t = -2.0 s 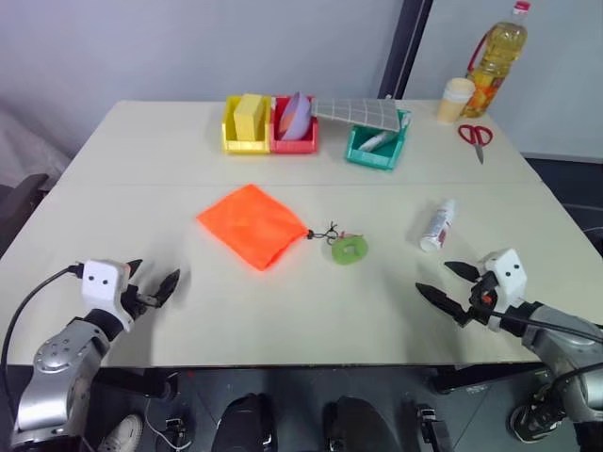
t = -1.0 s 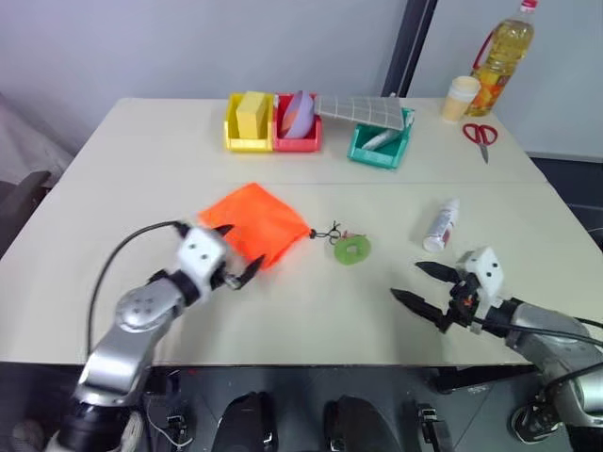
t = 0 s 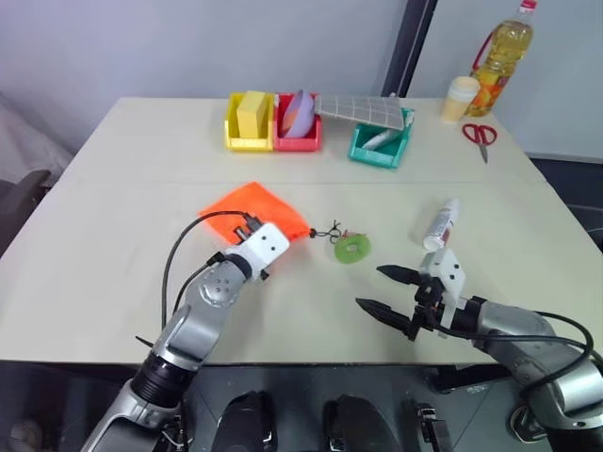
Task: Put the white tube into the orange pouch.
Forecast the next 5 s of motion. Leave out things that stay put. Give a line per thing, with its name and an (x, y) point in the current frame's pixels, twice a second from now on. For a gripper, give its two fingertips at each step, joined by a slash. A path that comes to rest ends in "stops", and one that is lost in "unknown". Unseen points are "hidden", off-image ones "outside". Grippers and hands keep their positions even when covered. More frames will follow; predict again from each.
orange drawstring pouch: (254, 222) (253, 216) (252, 219) (251, 219) (251, 219) (251, 220) (251, 221) (249, 222) (249, 226) (249, 229) (255, 235)
white tube: (442, 226) (441, 226) (439, 224) (438, 223) (441, 222) (393, 234) (316, 258) (296, 262) (291, 262) (286, 263) (273, 245)
green ring-shaped drawstring charm: (352, 249) (351, 248) (349, 247) (348, 246) (348, 246) (348, 246) (348, 246) (345, 244) (341, 243) stops
left gripper: (272, 231)/(282, 241) (260, 224)/(264, 228) (262, 226)/(266, 230) (263, 227)/(267, 231) (263, 227)/(267, 231) (262, 229)/(266, 232) (260, 231)/(266, 235) (260, 235)/(267, 238) (266, 237)/(273, 240) (271, 239)/(279, 242) (282, 253)/(288, 259)
right gripper: (355, 299)/(376, 268) (368, 267)/(397, 242) (401, 239)/(438, 226) (416, 228)/(452, 221) (427, 228)/(453, 225) (388, 248)/(410, 241) (322, 278)/(341, 264) (304, 283)/(324, 267) (299, 283)/(319, 266) (294, 283)/(314, 265) (284, 261)/(301, 246)

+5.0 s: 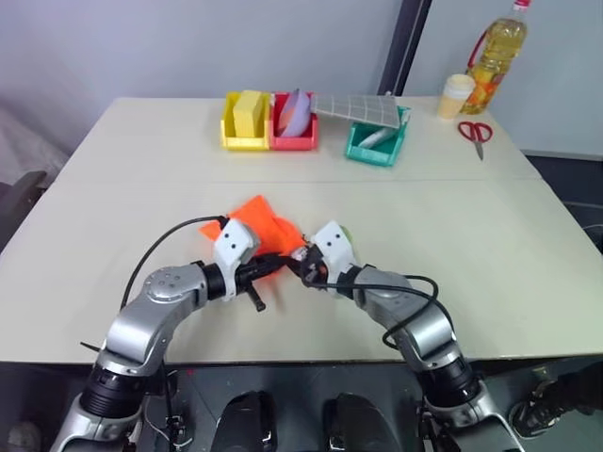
green ring-shaped drawstring charm: (337, 241) (337, 241) (335, 242) (349, 230) (364, 216) (383, 199) (383, 195) (385, 185) (378, 176) (369, 174) (363, 176)
left gripper: (282, 253)/(288, 259) (277, 257)/(285, 263) (260, 269)/(267, 275) (261, 257)/(275, 275) (266, 241)/(284, 266) (279, 230)/(300, 261) (282, 216)/(299, 243) (284, 208)/(301, 235) (294, 198)/(315, 232) (306, 200)/(334, 235) (307, 207)/(338, 239)
right gripper: (284, 261)/(301, 246) (281, 259)/(296, 239) (310, 293)/(331, 257) (335, 262)/(351, 238) (359, 234)/(369, 223) (385, 211)/(392, 204) (386, 208)/(392, 200) (389, 197)/(396, 190) (382, 189)/(389, 181) (373, 187)/(379, 180) (368, 190)/(374, 182)

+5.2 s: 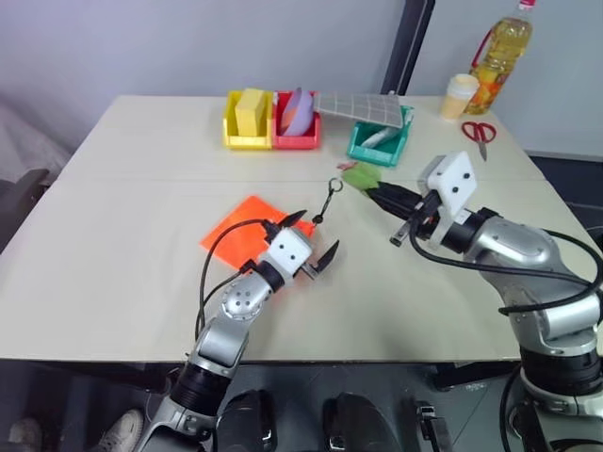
green ring-shaped drawstring charm: (361, 177) (363, 180) (366, 186) (362, 190) (361, 190) (363, 194) (365, 194) (363, 194) stops
left gripper: (307, 210)/(339, 240) (313, 208)/(334, 233) (316, 207)/(324, 229) (325, 216)/(331, 238) (327, 223)/(331, 228) (315, 224)/(319, 228) (305, 217)/(312, 242) (311, 217)/(320, 242) (320, 219)/(331, 239) (324, 224)/(333, 238) (324, 228)/(331, 238)
right gripper: (366, 191)/(372, 183) (367, 195)/(374, 187) (370, 201)/(376, 193) (366, 205)/(373, 197) (365, 206)/(371, 198) (369, 208)/(375, 200) (368, 209)/(375, 201) (366, 209)/(373, 202) stops

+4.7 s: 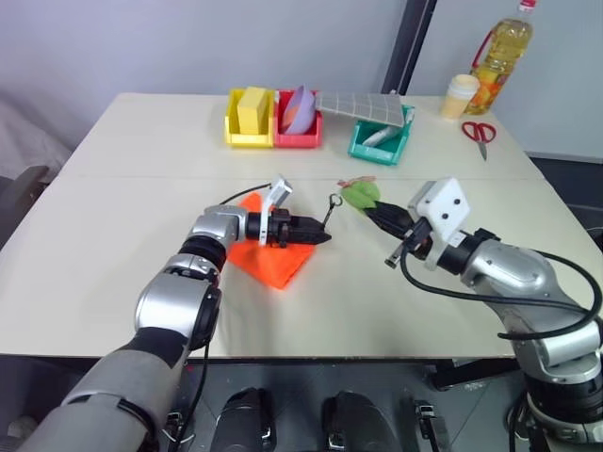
green ring-shaped drawstring charm: (360, 194) (359, 195) (358, 195) (358, 195) (357, 196) (365, 186) (370, 178) (367, 180) (365, 183) (362, 185) (360, 190)
left gripper: (325, 227)/(332, 237) (324, 228)/(331, 239) (323, 229)/(329, 238) (322, 227)/(327, 234) (300, 222)/(308, 240) (305, 211)/(318, 236) (319, 200)/(337, 229) (313, 200)/(332, 228) (312, 209)/(330, 233) (317, 214)/(329, 223) (311, 225)/(319, 233)
right gripper: (364, 209)/(370, 202) (363, 209)/(369, 202) (362, 210)/(369, 202) (362, 210)/(368, 202) (360, 211)/(367, 203) (367, 199)/(375, 193) (370, 187)/(380, 184) (367, 191)/(377, 188) (365, 194)/(374, 191) stops

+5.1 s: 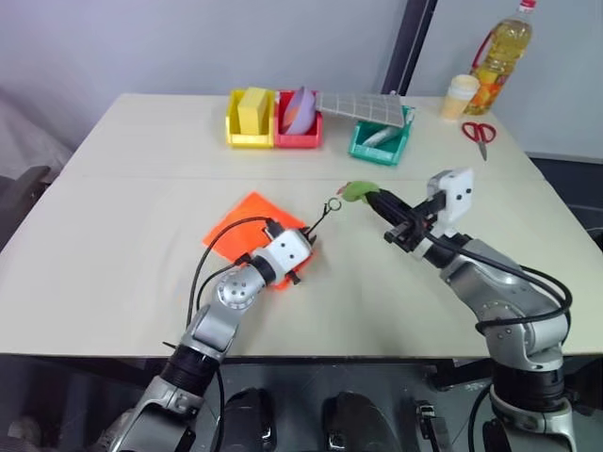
orange drawstring pouch: (261, 239) (263, 239) (259, 237) (256, 239) (256, 239) (258, 239) (249, 233) (228, 232) (230, 233) stops
green ring-shaped drawstring charm: (360, 191) (376, 197) (354, 231) (354, 247) (349, 246) (345, 245) (344, 244) (335, 245) (339, 231) (343, 217) (340, 211)
left gripper: (309, 228)/(317, 235) (283, 227)/(307, 262) (271, 239)/(291, 276) (215, 226)/(235, 265) (212, 251)/(236, 280) (272, 248)/(280, 284) (252, 255)/(250, 259) (195, 248)/(198, 256) (232, 247)/(237, 263) (269, 246)/(276, 270) (286, 225)/(296, 250)
right gripper: (365, 195)/(373, 190) (376, 206)/(385, 202) (356, 242)/(364, 237) (356, 258)/(364, 251) (351, 257)/(359, 250) (348, 256)/(355, 250) (346, 255)/(353, 248) (340, 256)/(346, 249) (343, 242)/(350, 235) (346, 227)/(354, 221) (344, 221)/(351, 216)

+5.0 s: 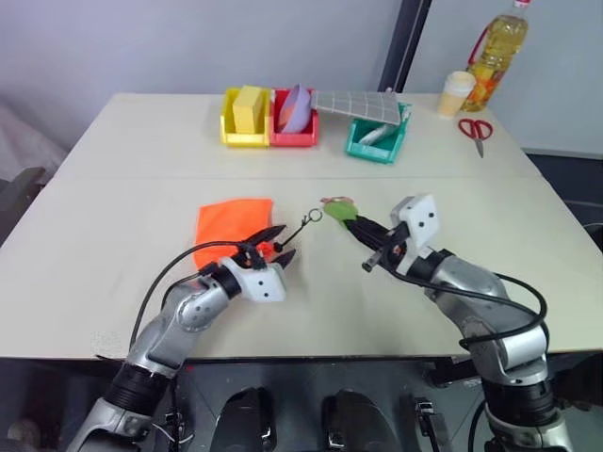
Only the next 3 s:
green ring-shaped drawstring charm: (340, 211) (339, 213) (338, 213) (341, 213) (344, 217) (338, 245) (331, 272)
left gripper: (286, 225)/(296, 250) (286, 227)/(294, 250) (291, 241)/(295, 251) (271, 246)/(275, 255) (247, 250)/(253, 261) (229, 255)/(244, 274) (211, 259)/(235, 287)
right gripper: (344, 221)/(351, 216) (342, 222)/(350, 217) (341, 222)/(349, 217) (346, 220)/(353, 214) (353, 223)/(360, 215) (355, 255)/(367, 239) (357, 286)/(373, 264)

